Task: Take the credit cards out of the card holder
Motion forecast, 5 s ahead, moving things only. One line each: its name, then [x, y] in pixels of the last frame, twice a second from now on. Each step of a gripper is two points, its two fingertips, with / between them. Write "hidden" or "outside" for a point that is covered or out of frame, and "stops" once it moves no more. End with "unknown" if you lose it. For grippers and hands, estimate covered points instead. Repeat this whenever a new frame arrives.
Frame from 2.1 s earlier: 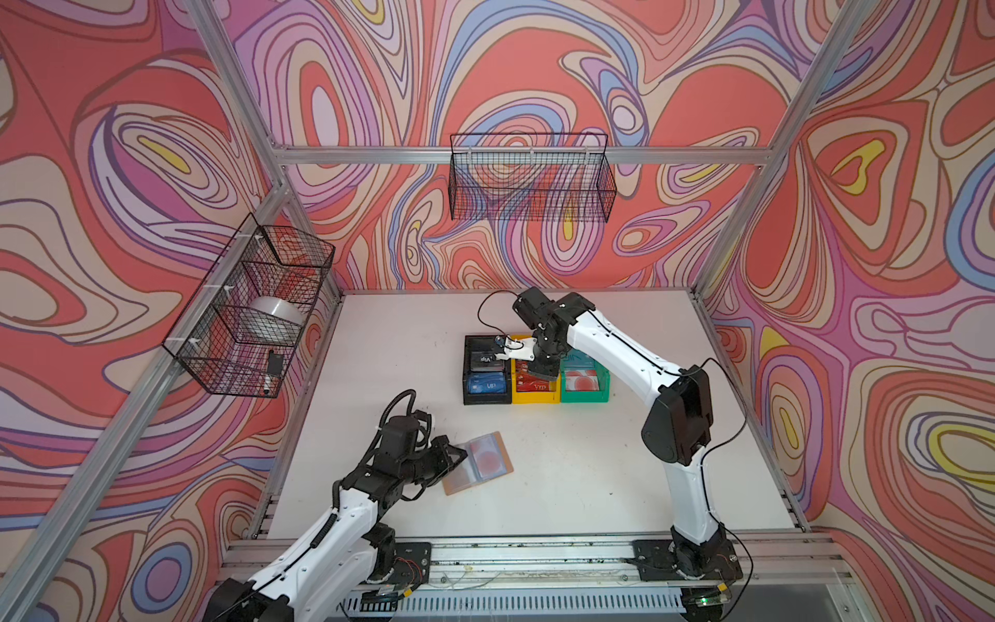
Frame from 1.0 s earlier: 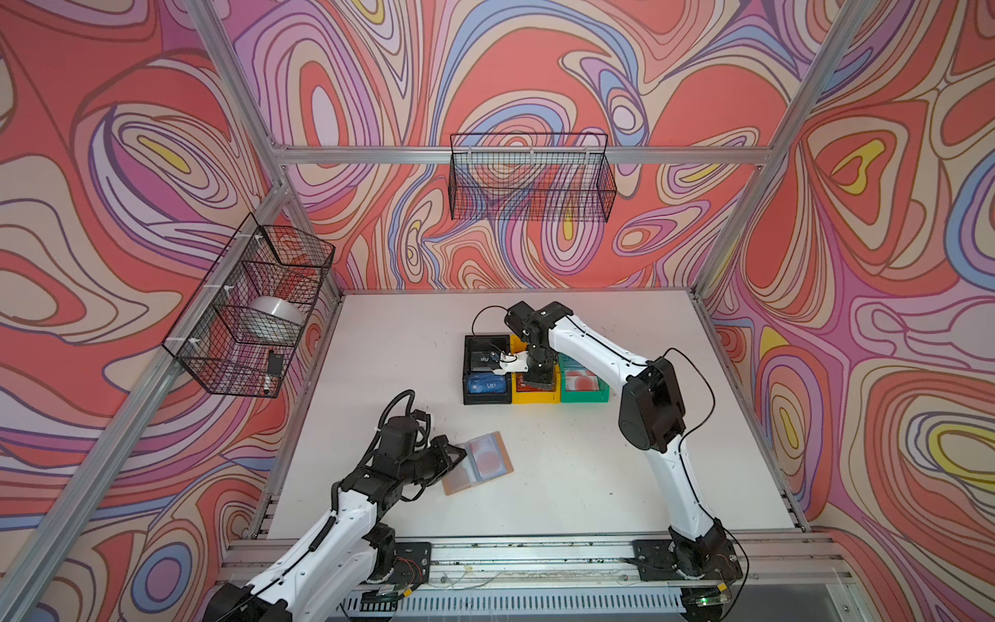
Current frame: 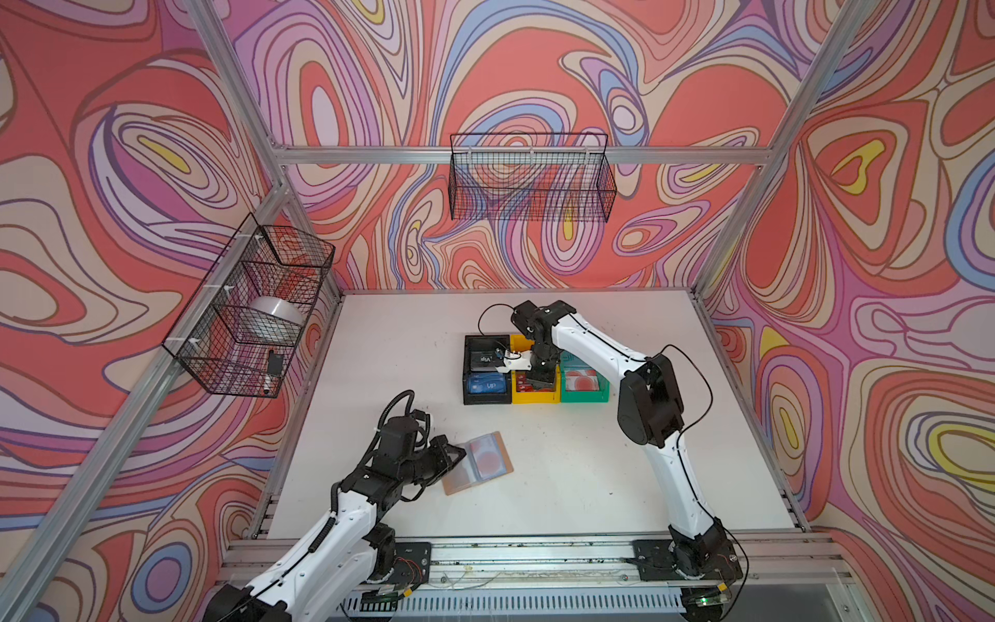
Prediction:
robot's left gripper: [465, 453]/[465, 453] [465, 454]/[465, 454] [461, 458]/[461, 458] [457, 465]/[457, 465] stops
robot's right gripper: [536, 388]/[537, 385] [533, 379]/[535, 368] [525, 362]/[530, 355] [497, 431]/[501, 429] [500, 450]/[501, 450] [496, 450]/[496, 450] [493, 446]/[494, 446] [498, 446]/[498, 446] [494, 447]/[494, 447] [493, 449]/[493, 449] [486, 453]/[486, 453]

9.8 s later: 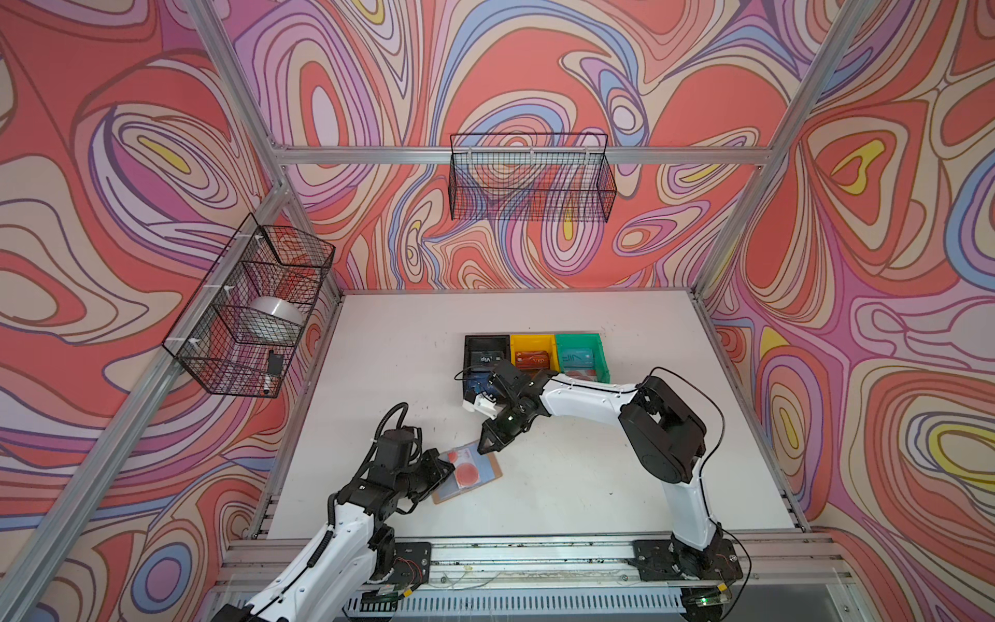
tan card holder with clear sleeves: [465, 471] [466, 471] [471, 468] [487, 454] stops
white card with red circles: [463, 470] [464, 469] [460, 468] [457, 468] [467, 449] [478, 433] stops
robot's left gripper: [453, 468]/[453, 468] [453, 469]/[453, 469] [450, 467]/[450, 467] [449, 465]/[449, 465] [457, 447]/[457, 447] [469, 427]/[469, 427] stops
robot's right gripper: [479, 452]/[480, 452] [476, 464]/[476, 463] [483, 453]/[483, 453] [497, 437]/[497, 437] [486, 418]/[491, 415] [490, 415]/[494, 415] [488, 416]/[491, 416] [498, 412]/[500, 414] [498, 418]/[500, 419] [491, 428]/[493, 430] [484, 431]/[486, 433]

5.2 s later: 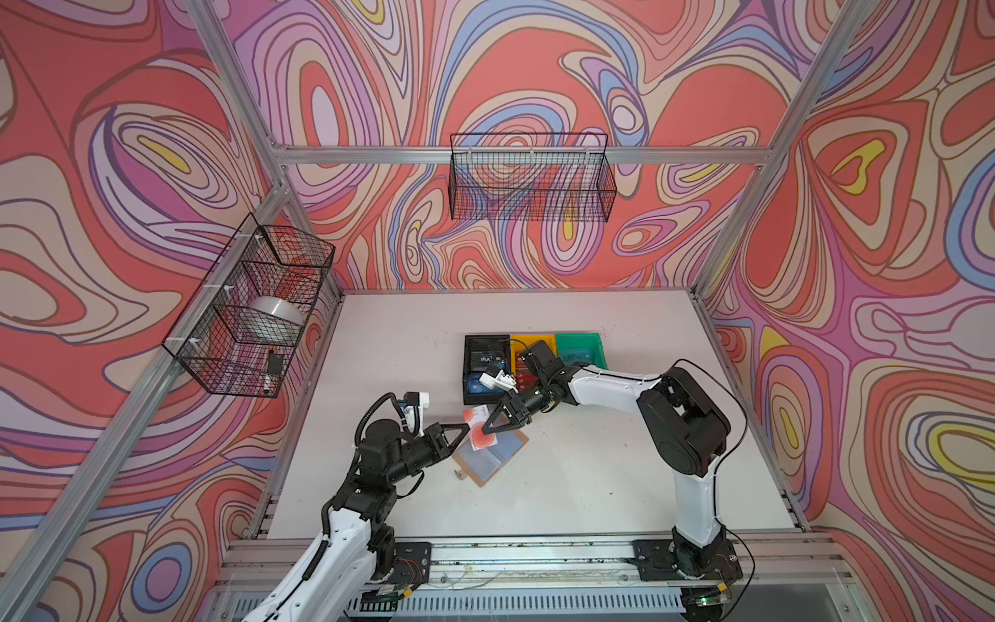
white card with red circles: [480, 428] [479, 427] [477, 423] [474, 413] [482, 404] [535, 383] [581, 364] [587, 358] [586, 373] [581, 379] [581, 383]
robot's right gripper: [483, 432]/[484, 432] [482, 427]/[482, 427] [481, 424]/[481, 424] [476, 412]/[476, 412] [483, 407]/[483, 407] [534, 382]/[534, 382] [594, 359]/[594, 359] [590, 358]/[590, 358] [591, 370]/[591, 369] [583, 382]/[584, 382] [583, 385]/[583, 383]

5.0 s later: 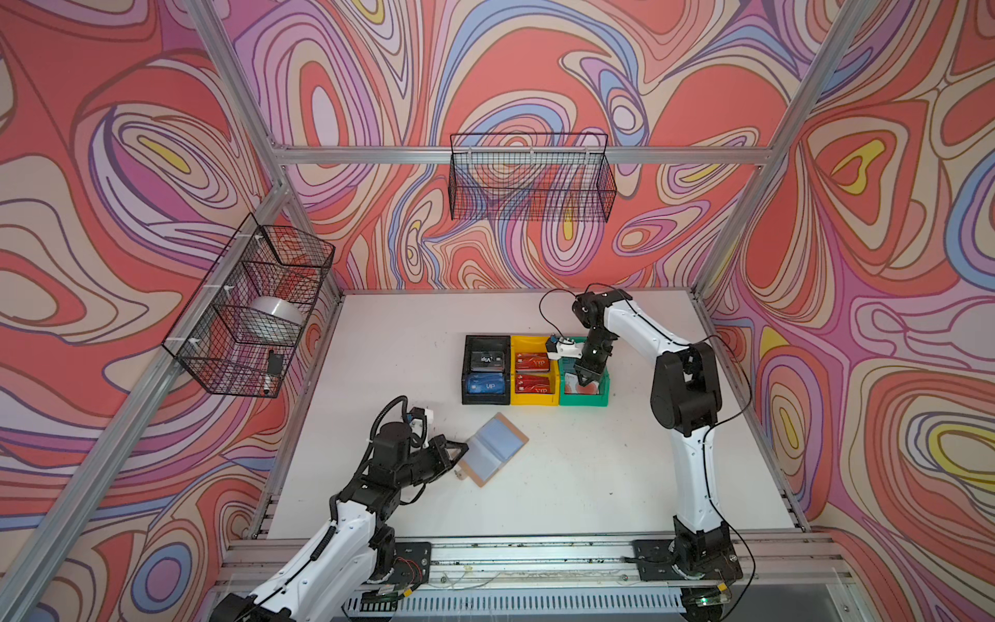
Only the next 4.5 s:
robot's left gripper: [467, 447]/[467, 447] [467, 448]/[467, 448] [465, 454]/[465, 454] [463, 458]/[463, 458] [461, 463]/[461, 463] [460, 462]/[460, 462] [437, 434]/[463, 420] [405, 389]/[443, 386] [383, 389]/[421, 386] [384, 382]/[419, 380]
robot's right gripper: [583, 385]/[583, 383] [582, 366]/[586, 358] [542, 381]/[544, 377] [503, 425]/[504, 424] [505, 435]/[506, 434] [508, 434]/[509, 433] [562, 339]/[571, 335] [631, 365]/[642, 364] stops

